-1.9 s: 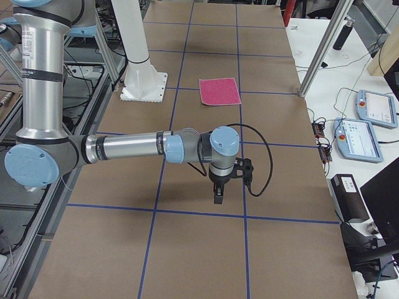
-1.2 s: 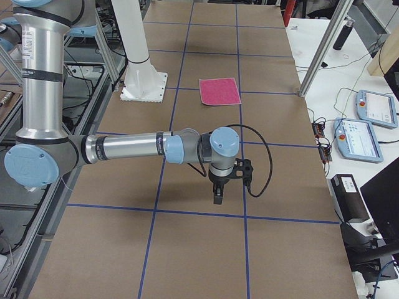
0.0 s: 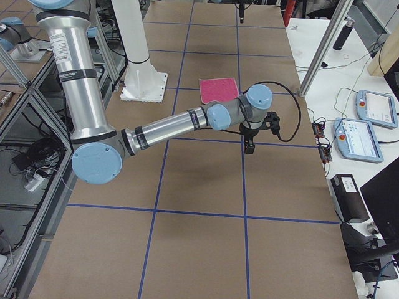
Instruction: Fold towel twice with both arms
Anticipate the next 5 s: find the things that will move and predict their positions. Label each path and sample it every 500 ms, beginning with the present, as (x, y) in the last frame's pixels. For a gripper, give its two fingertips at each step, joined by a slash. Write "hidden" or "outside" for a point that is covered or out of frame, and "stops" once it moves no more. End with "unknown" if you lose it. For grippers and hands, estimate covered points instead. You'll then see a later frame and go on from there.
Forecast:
robot's left gripper: (242, 17)/(241, 22) (227, 45)/(229, 48) (213, 61)/(217, 64) (204, 67)/(208, 71) (202, 71)/(205, 75) (202, 74)/(204, 77) (201, 76)/(203, 79) (201, 77)/(203, 80) stops
robot's right gripper: (243, 132)/(246, 150) (238, 114)/(242, 132) (232, 102)/(232, 118) (225, 95)/(223, 110) (221, 90)/(220, 105) (219, 90)/(218, 105) (219, 91)/(218, 105) (219, 91)/(218, 105) (219, 91)/(218, 105) (218, 91)/(217, 105) (214, 91)/(213, 104)

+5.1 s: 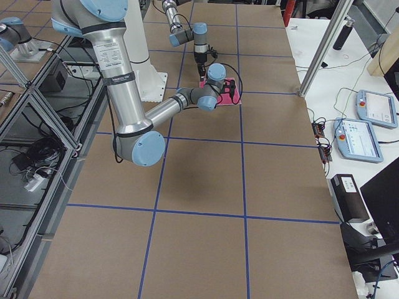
pink and grey towel: (219, 92) (219, 92) (219, 92) (219, 92) (219, 92) (219, 92) (219, 92) (222, 90) (226, 89) stops
robot's left gripper: (202, 79)/(202, 79) (202, 79)/(202, 79) (202, 79)/(202, 79) (202, 79)/(202, 79) (202, 79)/(202, 79) (202, 79)/(202, 79) (202, 78)/(203, 78) (206, 72)/(206, 72) (213, 68)/(213, 68) (218, 68)/(218, 68) (220, 69)/(221, 69)
robot's right gripper: (214, 90)/(213, 104) (210, 89)/(209, 102) (208, 93)/(207, 104) (206, 94)/(205, 103) (205, 96)/(204, 104) (205, 99)/(205, 103) (205, 100)/(205, 100) (206, 91)/(206, 92) (215, 89)/(215, 89) (223, 90)/(223, 90) (228, 93)/(228, 94)

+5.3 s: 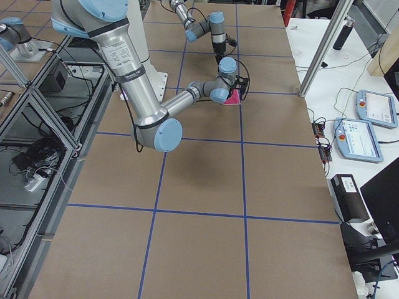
robot's left gripper: (222, 70)/(222, 70) (225, 70)/(225, 70) (226, 72)/(226, 72) (227, 72)/(227, 72) (227, 72)/(227, 72) (227, 72)/(228, 72) (228, 69)/(231, 71) (227, 68)/(233, 72) (225, 72)/(232, 76) (224, 76)/(230, 80) (226, 79)/(233, 83)
robot's right gripper: (229, 93)/(229, 93) (231, 92)/(231, 92) (231, 93)/(231, 93) (232, 95)/(232, 95) (233, 93)/(233, 93) (233, 93)/(233, 93) (235, 91)/(232, 98) (240, 88)/(235, 101) (244, 94)/(240, 108) (245, 97)/(242, 111) (246, 101)/(243, 115)

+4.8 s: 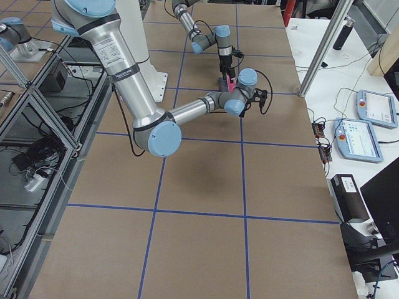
robot's left gripper: (225, 78)/(231, 81) (227, 80)/(234, 83) (231, 82)/(237, 85) (233, 83)/(240, 87) (236, 86)/(243, 89) (240, 84)/(247, 87) (250, 74)/(257, 77) (253, 68)/(260, 70) stops
robot's right gripper: (246, 100)/(242, 113) (247, 103)/(243, 117) (247, 105)/(244, 120) (247, 106)/(243, 121) (246, 107)/(243, 122) (246, 107)/(243, 121) (239, 95)/(235, 109) (232, 90)/(228, 103) (231, 92)/(227, 104) (228, 94)/(225, 105) (227, 99)/(226, 103)

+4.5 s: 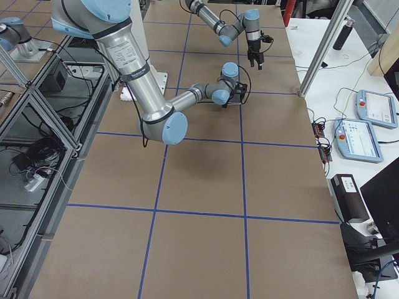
pink and grey towel: (229, 91) (229, 91) (228, 91) (224, 91) (215, 88) (209, 85) (206, 84) stops
robot's left gripper: (253, 65)/(260, 68) (252, 65)/(259, 68) (253, 65)/(260, 68) (254, 64)/(261, 67) (254, 64)/(261, 67) (254, 64)/(261, 66) (254, 63)/(260, 66) (254, 62)/(261, 65) (253, 54)/(259, 57) (240, 46)/(246, 48) (217, 54)/(223, 55)
robot's right gripper: (228, 94)/(225, 105) (227, 99)/(226, 103) (226, 99)/(226, 100) (217, 94)/(217, 94) (201, 82)/(201, 82) (195, 72)/(195, 72) (197, 67)/(195, 72) (205, 61)/(201, 74) (221, 71)/(217, 85) (236, 81)/(233, 95) (240, 85)/(238, 100)

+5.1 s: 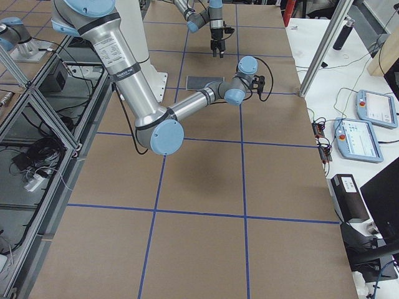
robot's left gripper: (214, 55)/(221, 56) (197, 66)/(202, 68) (189, 70)/(194, 72) (185, 73)/(189, 75) (185, 75)/(188, 77) (185, 76)/(188, 78) (186, 76)/(189, 77) (189, 75)/(192, 77) (189, 73)/(192, 75) stops

